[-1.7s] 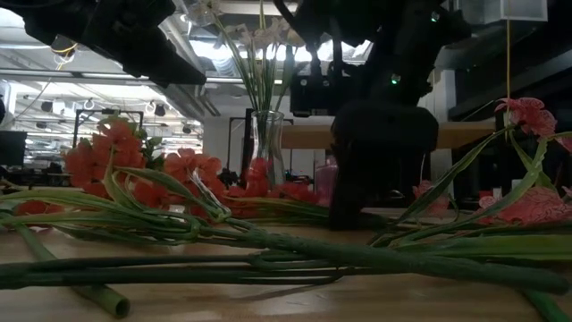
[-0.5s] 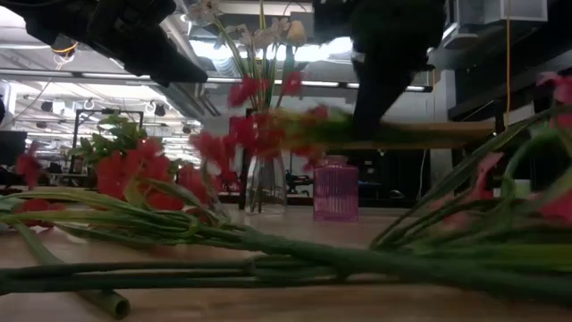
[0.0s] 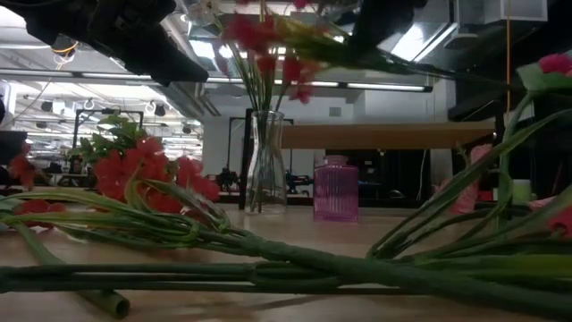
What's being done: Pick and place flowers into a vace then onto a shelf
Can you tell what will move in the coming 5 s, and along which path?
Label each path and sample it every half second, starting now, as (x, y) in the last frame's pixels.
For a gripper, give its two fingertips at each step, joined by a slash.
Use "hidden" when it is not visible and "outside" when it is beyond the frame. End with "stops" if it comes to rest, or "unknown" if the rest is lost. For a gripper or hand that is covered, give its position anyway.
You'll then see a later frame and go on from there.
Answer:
red flower bunch with green stem: (322, 48) (328, 34) (335, 19) (314, 7) (286, 4) (275, 14) (272, 35) (273, 49) (273, 60) (274, 70) (275, 73)
robot's right gripper: (348, 67)/(348, 68) (311, 13)/(311, 14) outside outside outside outside (276, 3)/(276, 4) (276, 28)/(276, 28) (271, 43)/(271, 45) (268, 62)/(267, 65) (277, 70)/(274, 78)

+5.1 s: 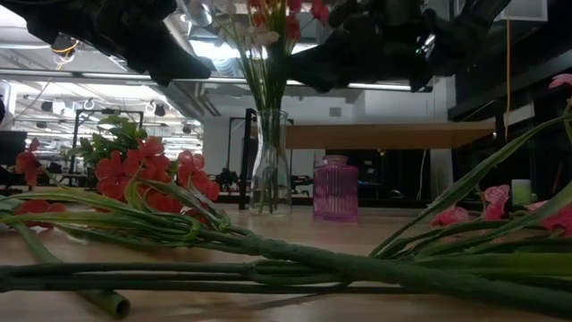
robot's left gripper: (210, 75)/(209, 75) (209, 74)/(209, 74) (209, 73)/(209, 73) (209, 73)/(209, 73) (210, 74)/(209, 74) (212, 76)/(211, 76) (212, 76)/(211, 76) (211, 76)/(211, 76) (207, 70)/(207, 70) (194, 76)/(194, 76) (176, 78)/(176, 78)
robot's right gripper: (284, 67)/(280, 74) (309, 64)/(306, 70) (341, 66)/(335, 72) (350, 70)/(348, 71) (357, 78)/(356, 79) (366, 92)/(365, 93) (371, 108)/(370, 108) (377, 120)/(377, 120) (381, 126)/(380, 126) (381, 126)/(380, 126) (385, 132)/(384, 133)

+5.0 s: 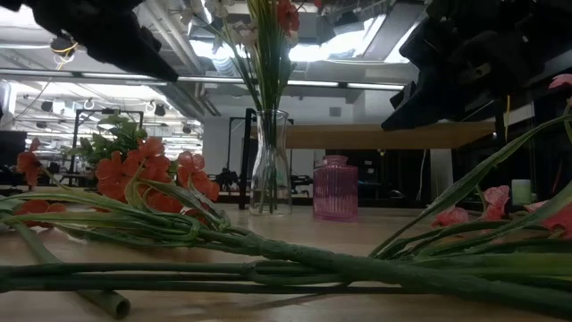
robot's left gripper: (176, 78)/(176, 78) (162, 79)/(162, 79) (149, 94)/(149, 94) (149, 94)/(149, 94) (150, 93)/(150, 93) (179, 65)/(179, 65) (189, 46)/(189, 46) stops
robot's right gripper: (385, 132)/(384, 133) (385, 132)/(384, 132) (385, 132)/(384, 132) (390, 137)/(389, 138) (437, 125)/(436, 125) (493, 97)/(493, 97) outside outside outside outside outside

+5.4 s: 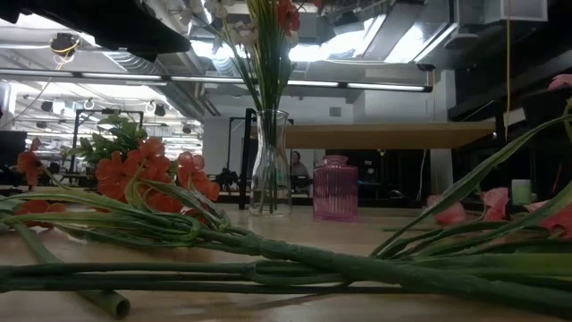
single red rose: (518, 225) (494, 148) (465, 84) (420, 76) (371, 64) (349, 63) (333, 61) (331, 61) (332, 60) (339, 60) (329, 45)
robot's left gripper: (189, 47)/(189, 47) (192, 37)/(192, 36) (209, 21)/(204, 15) (258, 39)/(253, 25) (275, 38)/(275, 19) (266, 65)/(267, 51) (261, 94)/(262, 83) (265, 84)/(266, 80) (264, 82)/(264, 82) (267, 81)/(267, 81) (273, 82)/(273, 82)
robot's right gripper: outside outside (514, 95)/(514, 95) (459, 102)/(459, 102) (412, 77)/(412, 77) (391, 77)/(391, 77) (381, 76)/(381, 76) (379, 76)/(379, 76) (374, 74)/(366, 73) outside outside

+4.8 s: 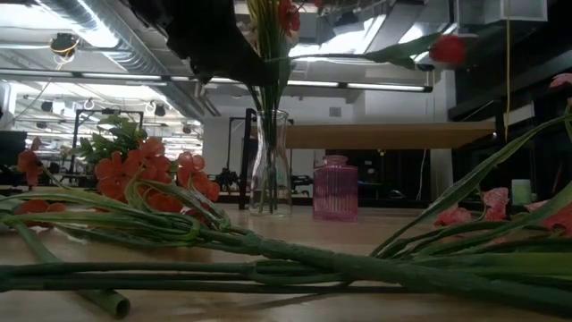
single red rose: (341, 56) (311, 28) (286, 4) hidden hidden hidden hidden hidden hidden (329, 2) (323, 16)
robot's left gripper: (270, 84)/(270, 84) (270, 74)/(270, 73) (293, 16)/(293, 16) outside outside outside (304, 10)/(304, 10) (304, 11)/(305, 11) outside outside (201, 28)/(201, 21)

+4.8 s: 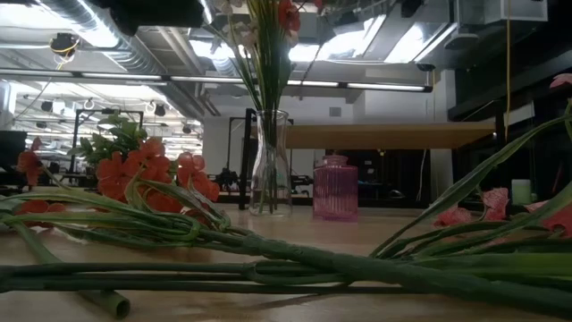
single red rose: (325, 9) (319, 28) (310, 45) (303, 65) (297, 78) (296, 79) (295, 77) (291, 74) stops
robot's left gripper: (202, 23)/(201, 15) (204, 31)/(205, 25) (209, 42)/(211, 37) (209, 42)/(211, 37) (209, 42)/(211, 37) (209, 42)/(211, 37) (219, 61)/(222, 59) (219, 93)/(223, 92) (234, 108)/(240, 104) (252, 128)/(260, 125) (261, 130)/(270, 125)
robot's right gripper: outside outside (327, 6)/(327, 6) (305, 50)/(305, 50) (300, 70)/(300, 73) (304, 81)/(304, 87) (321, 97)/(320, 101) (344, 74)/(343, 81) (370, 72)/(367, 80) (376, 85)/(373, 93) (377, 84)/(373, 92)

